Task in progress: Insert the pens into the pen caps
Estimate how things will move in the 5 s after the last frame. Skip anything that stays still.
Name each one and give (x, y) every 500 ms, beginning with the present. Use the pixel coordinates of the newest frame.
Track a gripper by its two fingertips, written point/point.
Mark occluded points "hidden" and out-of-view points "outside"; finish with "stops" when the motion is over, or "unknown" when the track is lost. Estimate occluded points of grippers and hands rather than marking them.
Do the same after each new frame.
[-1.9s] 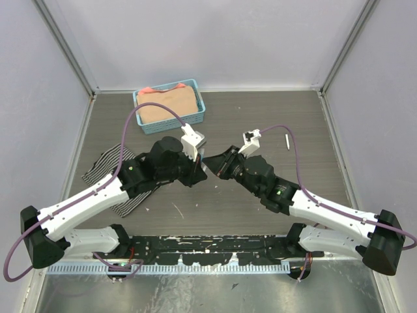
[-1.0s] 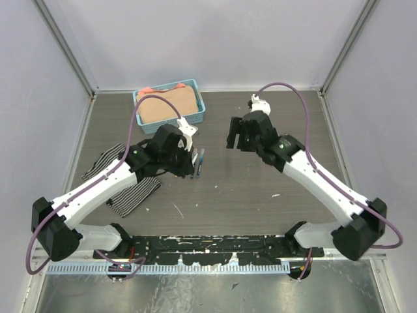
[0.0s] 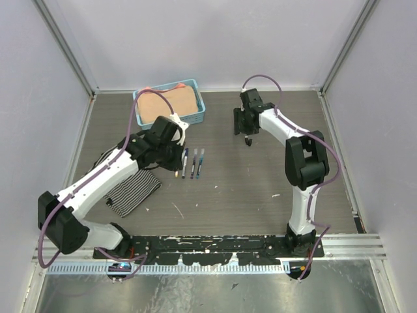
white marker pen: (182, 157) (175, 156) (176, 155) (176, 155) (177, 155) (175, 154) stops
black cap with white end: (247, 140) (247, 140) (247, 140) (247, 140) (247, 140) (246, 149) (244, 172) (243, 197) (242, 200) stops
robot's left gripper: (179, 167)/(179, 167) (173, 164)/(173, 164) (173, 164)/(173, 164) (174, 164)/(174, 164) (174, 165)/(174, 165) (173, 164)/(173, 164) stops
robot's right gripper: (237, 133)/(248, 133) (240, 135)/(248, 135) (242, 136)/(249, 135) (244, 138)/(250, 138) (245, 140)/(249, 140) (241, 141)/(244, 140) (241, 163)/(244, 163) (242, 196)/(245, 195) stops

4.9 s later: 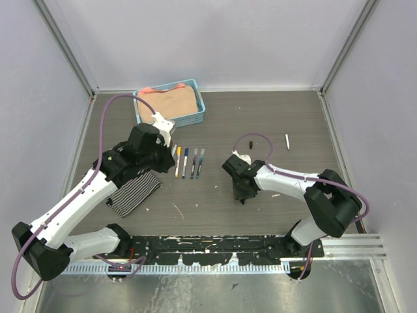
white marker pen: (173, 152) (174, 152) (177, 151) (192, 154) (208, 160) (217, 165) stops
black cap with white end: (242, 200) (242, 200) hidden (230, 147) (230, 143) (228, 140) (225, 143) stops
robot's left gripper: (172, 162)/(172, 162) (172, 162)/(172, 162) (176, 161)/(176, 161) (191, 163)/(191, 163) (211, 167)/(211, 167) (219, 176)/(219, 176) (218, 175)/(218, 175) stops
robot's right gripper: (240, 198)/(246, 198) (241, 199)/(244, 198) (234, 177)/(237, 177) (228, 153)/(230, 153) (231, 137)/(233, 138) (227, 138)/(229, 138) (224, 140)/(226, 140) stops

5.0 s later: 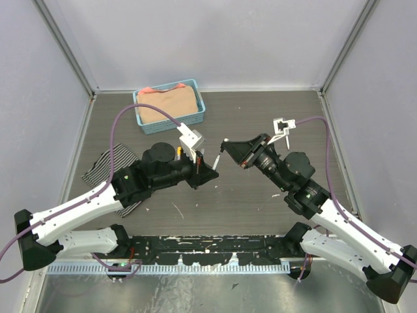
robot's right gripper: (223, 142)/(225, 142) (221, 144)/(223, 144) (220, 146)/(222, 145) (220, 147)/(222, 147) (220, 148)/(221, 148) (221, 151)/(225, 151) (227, 146)/(237, 145) (219, 140)/(228, 140) (219, 139)/(224, 139) (218, 141)/(222, 141) (219, 142)/(221, 142)

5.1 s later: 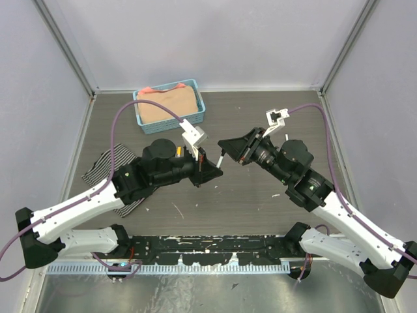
white marker pen: (220, 161) (220, 157) (213, 168) (208, 177) (206, 174) (208, 155) (199, 168) (206, 166) hidden hidden hidden
black cap with white end: (224, 150) (224, 145) (218, 158) (215, 168) (212, 165) (211, 143) (203, 156) (210, 155) hidden hidden hidden
robot's left gripper: (221, 170)/(221, 170) (222, 163)/(222, 163) (214, 174)/(214, 174) (195, 194)/(195, 194) (212, 184)/(212, 184) (212, 162)/(212, 162) (203, 177)/(203, 177) (213, 169)/(213, 169) (215, 178)/(215, 178) (209, 175)/(209, 175) (207, 172)/(207, 172)
robot's right gripper: (219, 142)/(221, 142) (218, 137)/(220, 137) (212, 151)/(214, 152) (202, 175)/(205, 176) (213, 161)/(217, 162) (221, 159)/(235, 157) (229, 149)/(247, 146) (253, 139)/(267, 142) (260, 149)/(274, 153) (258, 153)/(271, 157) (256, 157)/(269, 160)

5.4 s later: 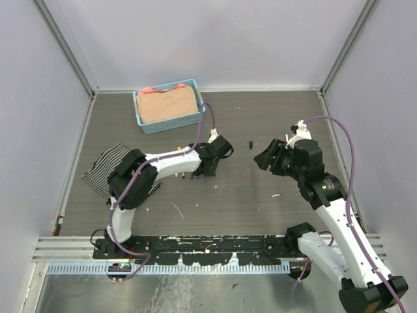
thin white pen: (287, 142) hidden hidden (287, 142) (287, 142) (287, 142) (285, 140) (279, 137) (250, 165) (215, 205) (210, 210)
robot's left gripper: (205, 171)/(207, 172) (204, 170)/(210, 172) (206, 148)/(214, 151) (187, 159)/(196, 162) (183, 160)/(192, 164) (183, 160)/(192, 164) (183, 160)/(192, 164) (175, 153)/(185, 156) (153, 149)/(166, 152) (149, 149)/(163, 152) (148, 149)/(163, 152)
robot's right gripper: (256, 158)/(269, 161) (256, 159)/(269, 163) (255, 156)/(269, 160) (277, 137)/(290, 142) (286, 139)/(297, 143) (286, 141)/(293, 143) (287, 144)/(290, 145) (284, 142)/(286, 143) (235, 168)/(237, 167) (216, 207)/(217, 206) (210, 213)/(216, 206)

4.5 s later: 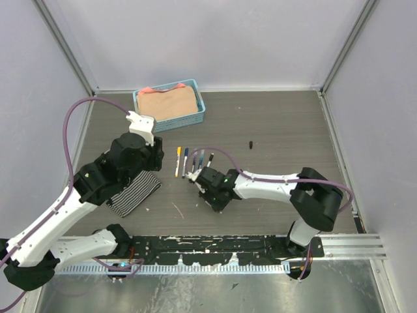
thin white pen: (212, 207) (210, 210) (209, 211) (209, 211) (209, 211) (209, 211) hidden hidden (218, 192) (219, 186) (220, 183)
robot's left gripper: (149, 149)/(163, 152) (148, 149)/(163, 152) (158, 153)/(176, 162) (183, 169)/(196, 186) (200, 196)/(206, 215) (203, 203)/(207, 220) (205, 207)/(207, 216) (209, 210)/(209, 210) (215, 194)/(215, 194) (216, 189)/(216, 189) (217, 185)/(217, 185)
robot's right gripper: (216, 209)/(217, 207) (211, 213)/(216, 206) (217, 211)/(227, 203) (247, 169)/(258, 172) (261, 155)/(270, 157) (264, 157)/(274, 157) (264, 158)/(274, 157) (273, 157)/(284, 159) (279, 151)/(290, 154) (261, 154)/(269, 159) (233, 163)/(241, 166)

